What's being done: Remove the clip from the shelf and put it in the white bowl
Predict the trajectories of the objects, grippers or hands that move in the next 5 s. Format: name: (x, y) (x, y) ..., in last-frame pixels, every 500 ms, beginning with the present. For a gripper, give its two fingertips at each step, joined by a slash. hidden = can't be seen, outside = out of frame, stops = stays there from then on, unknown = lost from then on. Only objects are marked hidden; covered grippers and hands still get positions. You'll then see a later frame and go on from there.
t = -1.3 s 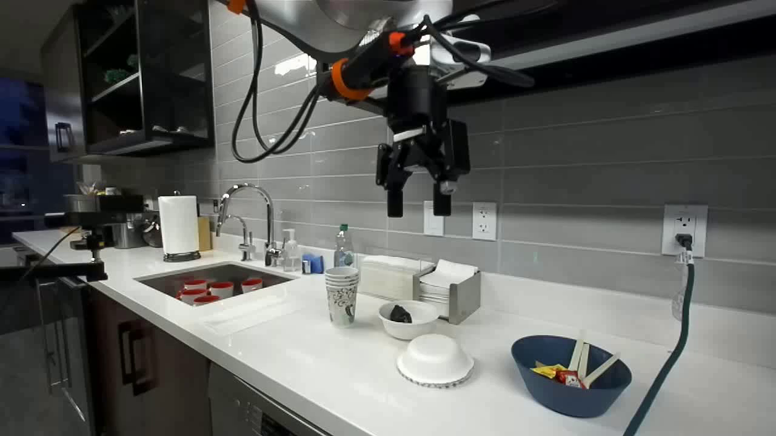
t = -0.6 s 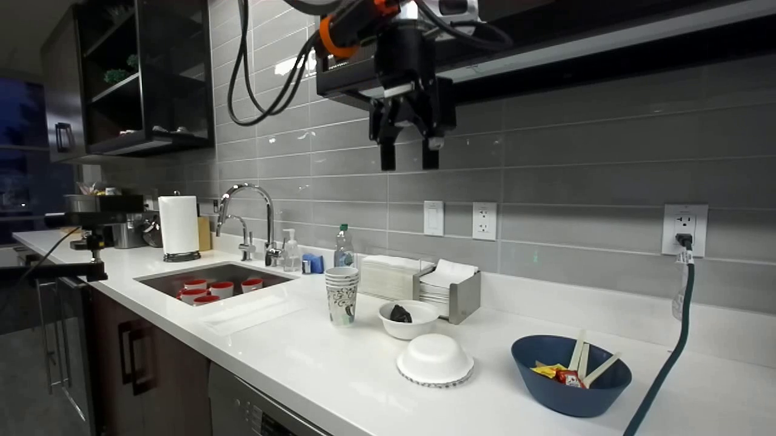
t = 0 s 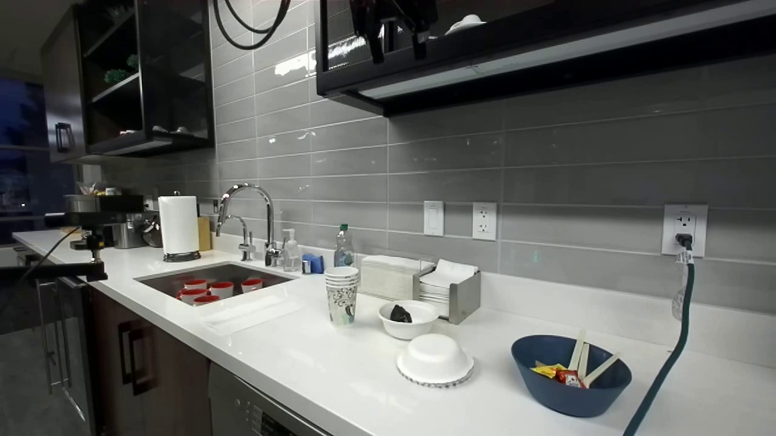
small black binder clip: (426, 38) (426, 38) (426, 38) (426, 38) (426, 38) (425, 37) (424, 35) (419, 28) (400, 31) (381, 64) (380, 133)
gripper: (420, 61)/(382, 64) (420, 14)/(381, 20) outside/(380, 4) (428, 18)/(392, 24) (438, 30)/(403, 38) (438, 33)/(415, 40) (431, 38)/(423, 40) (422, 21)/(414, 24) (393, 23)/(385, 25) (381, 73)/(374, 74) (394, 165)/(388, 163)

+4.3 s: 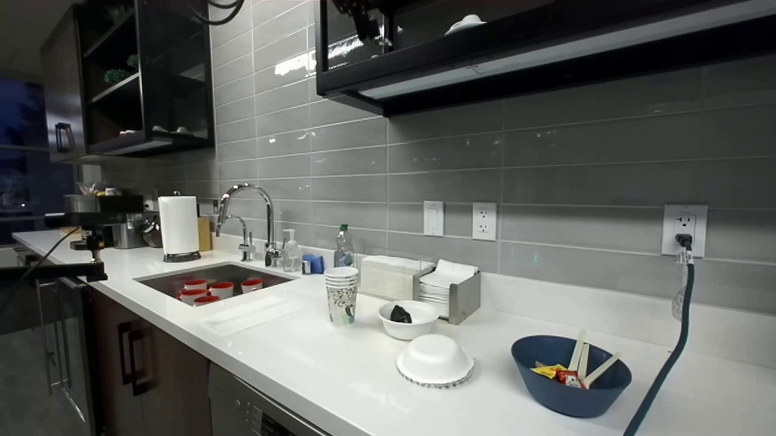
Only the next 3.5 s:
small black binder clip: (382, 41) (380, 110) (379, 179) (379, 221) (379, 260) (390, 272) (401, 288) (401, 319)
gripper: (375, 40)/(367, 42) (396, 141)/(390, 140) (376, 195)/(371, 193) (376, 206)/(371, 203) (375, 261)/(369, 257) (385, 271)/(379, 268) (404, 271)/(391, 264) (381, 262)/(353, 247)

